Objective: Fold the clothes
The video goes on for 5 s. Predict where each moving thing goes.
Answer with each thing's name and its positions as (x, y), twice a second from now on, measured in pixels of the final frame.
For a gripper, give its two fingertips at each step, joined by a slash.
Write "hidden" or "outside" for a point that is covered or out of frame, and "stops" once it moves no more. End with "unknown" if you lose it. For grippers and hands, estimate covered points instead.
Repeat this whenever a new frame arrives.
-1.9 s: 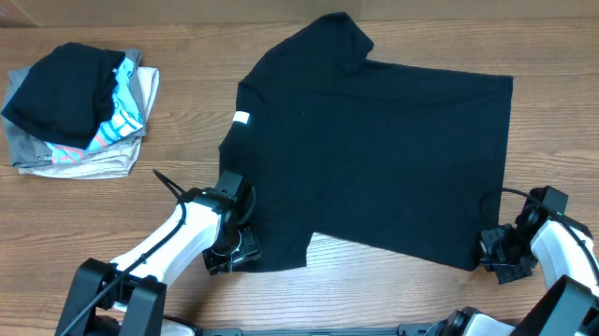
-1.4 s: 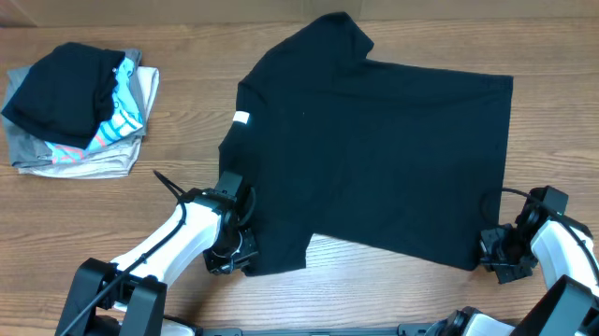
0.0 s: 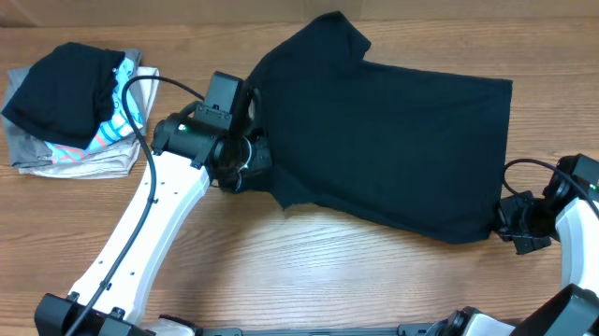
black t-shirt: (367, 136) (366, 131) (365, 128) (363, 125) stops
robot's left gripper: (261, 158)/(262, 158) (267, 136)/(267, 135) (269, 132)/(269, 132) (263, 128)/(263, 128) (266, 118)/(266, 118) (266, 120)/(266, 120) (277, 111)/(277, 111) (283, 115)/(283, 115) (281, 109)/(289, 108) (267, 93)/(272, 92) (250, 147)/(250, 147)
robot's right gripper: (492, 228)/(492, 228) (496, 213)/(496, 213) (487, 185)/(487, 185) (492, 177)/(492, 177) (491, 174)/(491, 175) (492, 170)/(492, 170) (495, 167)/(496, 167) (496, 166)/(496, 166) (495, 161)/(498, 166) (484, 146)/(501, 170) (480, 177)/(480, 177)

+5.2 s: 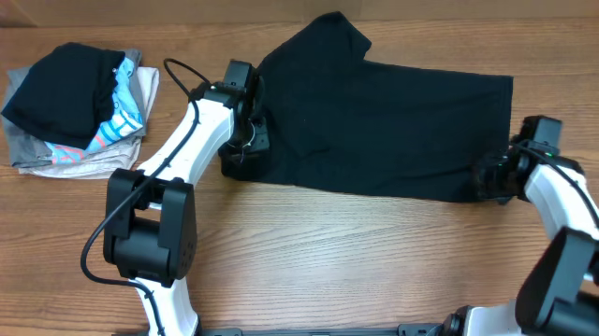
black t-shirt: (363, 123) (367, 126) (377, 135) (378, 136) (378, 136) (375, 139) (367, 145) stops
robot's left gripper: (254, 151)/(254, 151) (249, 156)/(249, 156) (240, 177)/(240, 177) (245, 180)/(245, 180) (255, 167)/(255, 167) (259, 175)/(259, 175) (249, 198)/(249, 198) (246, 200)/(247, 200) (246, 200)/(246, 200) (246, 199)/(246, 199) (241, 148)/(254, 144)
robot's right gripper: (469, 177)/(469, 177) (466, 197)/(466, 197) (476, 211)/(477, 213) (476, 212)/(482, 217) (477, 211)/(482, 217) (476, 211)/(484, 218) (475, 212)/(483, 219) (475, 211)/(484, 220) (494, 215)/(502, 226) (502, 220)/(507, 229) (515, 170)/(524, 185)

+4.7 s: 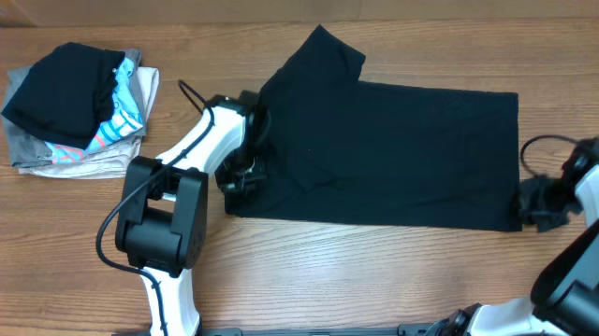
robot's left gripper: (244, 193)/(244, 193) (224, 147)/(269, 134) stops
robot's right gripper: (510, 209)/(514, 217) (504, 173)/(512, 187) (490, 164)/(501, 176) (466, 171)/(472, 177) (423, 168)/(431, 171) (389, 179)/(399, 170) (394, 185)/(400, 178) (391, 189)/(399, 180) (388, 192)/(397, 183) (385, 186)/(398, 173) (390, 189)/(398, 181)

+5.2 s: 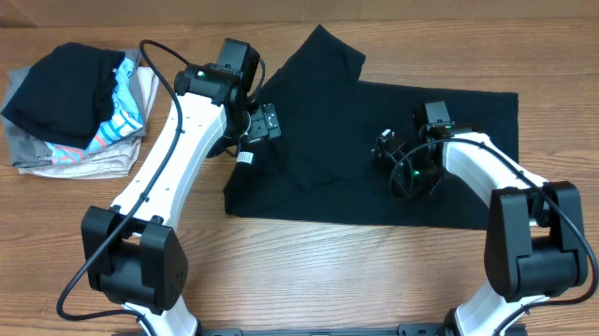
robot's right gripper: (393, 185)/(394, 185) (393, 178)/(394, 177) (393, 170)/(393, 170) (386, 169)/(409, 154) (359, 164)/(367, 160) (305, 183)/(314, 175) (291, 180)/(311, 168) (298, 179)/(319, 170) (300, 187)/(321, 178) (300, 189)/(321, 179) (306, 187)/(316, 182)

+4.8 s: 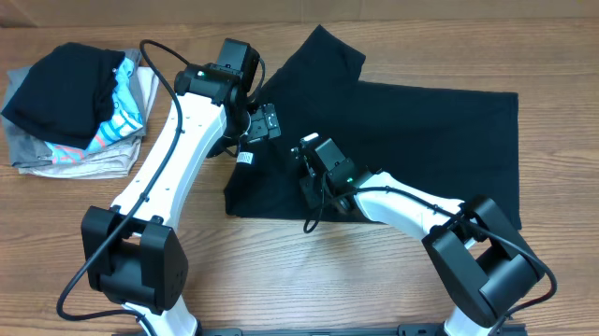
robot's right gripper: (303, 188)/(319, 180) (309, 184)/(311, 183) (322, 165)/(322, 165) (330, 154)/(331, 154) (337, 151)/(339, 150) (322, 176)/(324, 175) (313, 183)/(315, 183) (318, 166)/(322, 165) (337, 144)/(344, 144) (451, 76)/(497, 90) (472, 77)/(517, 95)

